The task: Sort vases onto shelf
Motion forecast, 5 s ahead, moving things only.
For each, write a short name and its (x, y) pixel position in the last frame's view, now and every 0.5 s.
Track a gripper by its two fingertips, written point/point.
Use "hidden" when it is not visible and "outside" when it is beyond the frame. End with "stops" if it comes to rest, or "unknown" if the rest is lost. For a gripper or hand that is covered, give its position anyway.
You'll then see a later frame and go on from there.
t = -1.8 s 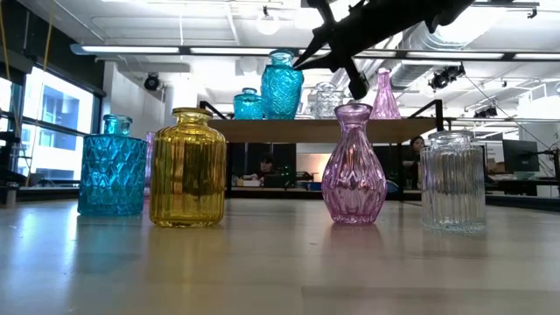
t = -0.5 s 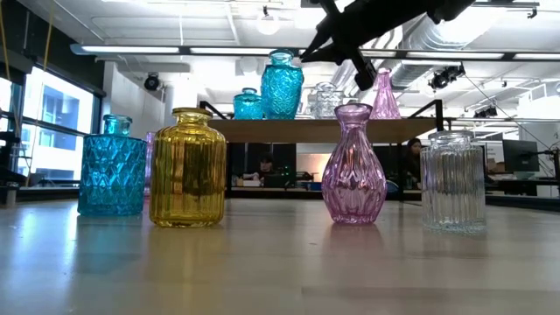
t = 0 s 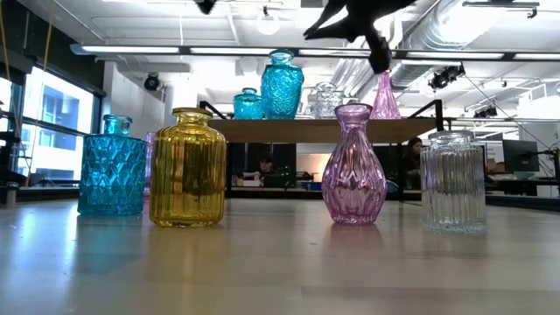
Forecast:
tall turquoise embossed vase: (282, 88) (282, 88) (282, 88) (282, 88) (281, 88) (273, 90) (266, 92) (251, 91) (244, 92) (240, 92) (238, 92)
robot's left gripper: outside (270, 21)/(268, 19) (273, 48)/(265, 51) (280, 52)/(274, 55) (275, 57)/(271, 58) (271, 59)/(270, 60) (263, 64)/(262, 64) (249, 59)/(248, 59) (242, 64)/(241, 64) (239, 65)/(238, 65) (238, 66)/(236, 65)
robot's right gripper: (306, 33)/(306, 33) (317, 33)/(317, 33) (316, 45)/(316, 45) stops

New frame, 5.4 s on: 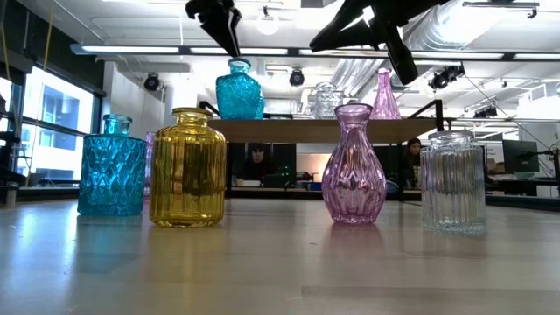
robot's left gripper: (238, 57)/(235, 57) (234, 4)/outside outside outside outside outside outside stops
robot's right gripper: (312, 45)/(312, 45) (301, 48)/(301, 48) (271, 28)/(271, 28) (203, 11)/(203, 11) (188, 34)/(188, 34) (191, 58)/(191, 58) (216, 82)/(216, 82) (223, 86)/(223, 86) (229, 89)/(229, 89) (237, 95)/(237, 95) (242, 99)/(242, 99)

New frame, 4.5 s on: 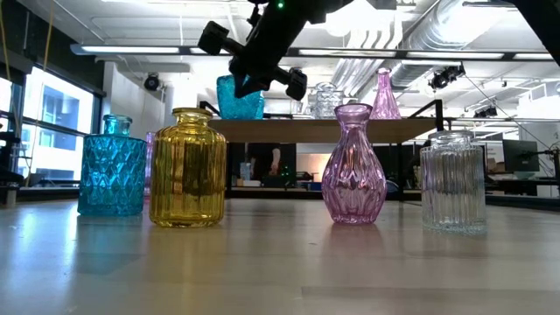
robot's left gripper: outside outside outside outside outside outside outside outside outside outside (148, 18)/(151, 9)
robot's right gripper: (237, 95)/(237, 95) (242, 99)/(242, 99) (242, 99)/(242, 99) (233, 47)/(233, 47) outside (408, 21)/(408, 21) (408, 8)/(408, 8) outside outside outside outside

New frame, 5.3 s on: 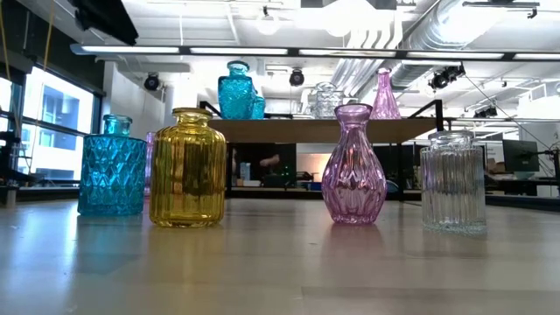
robot's left gripper: (137, 46)/(139, 40) (151, 81)/(151, 80) (155, 86)/(149, 86) (155, 90)/(148, 90) (159, 99)/(157, 97) (157, 115)/(154, 112) (154, 123)/(150, 121) (156, 132)/(151, 128) (157, 138)/(153, 135) (146, 132)/(144, 130) (131, 137)/(130, 136)

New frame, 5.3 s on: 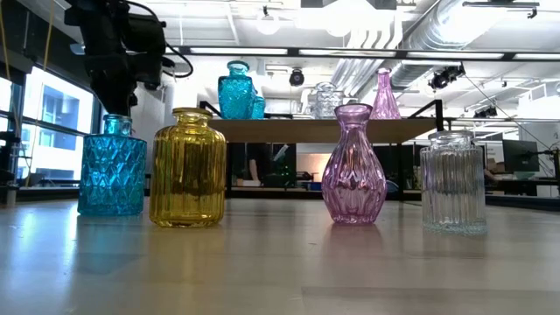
pink ribbed cylindrical bottle vase: hidden hidden hidden hidden hidden (103, 135) (126, 100) (163, 63) (261, 19) (359, 5) (379, 28)
robot's left gripper: (127, 134)/(125, 132) (126, 136)/(124, 132) (123, 136)/(123, 136) (113, 134)/(113, 134) (107, 115)/(107, 114) (101, 103)/(101, 102) (110, 91)/(110, 90) (145, 17)/(145, 15) outside outside outside

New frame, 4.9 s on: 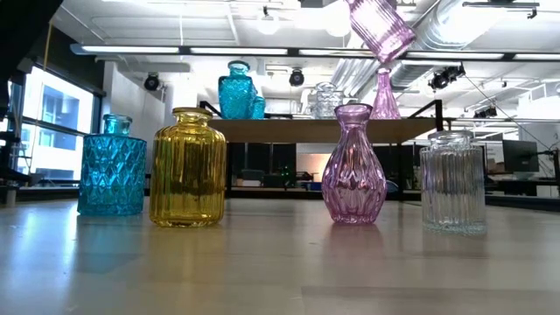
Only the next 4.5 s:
pink ribbed cylindrical bottle vase: (380, 25) (374, 40) (374, 53) (374, 62) (374, 68) (376, 77) (365, 83) (369, 82) stops
robot's left gripper: outside (349, 10)/(349, 9) (348, 22)/(348, 21) (353, 30)/(353, 29) (352, 31)/(353, 30) (356, 44)/(357, 43) (348, 52)/(349, 51) (350, 50)/(351, 49) (352, 48)/(353, 48) (359, 42)/(360, 40)
robot's right gripper: outside outside (407, 8)/(407, 8) (396, 41)/(396, 41) (395, 56)/(395, 56) (398, 79)/(398, 79) (394, 77)/(394, 77) (390, 77)/(390, 77) (393, 89)/(393, 89) (391, 88)/(391, 88)

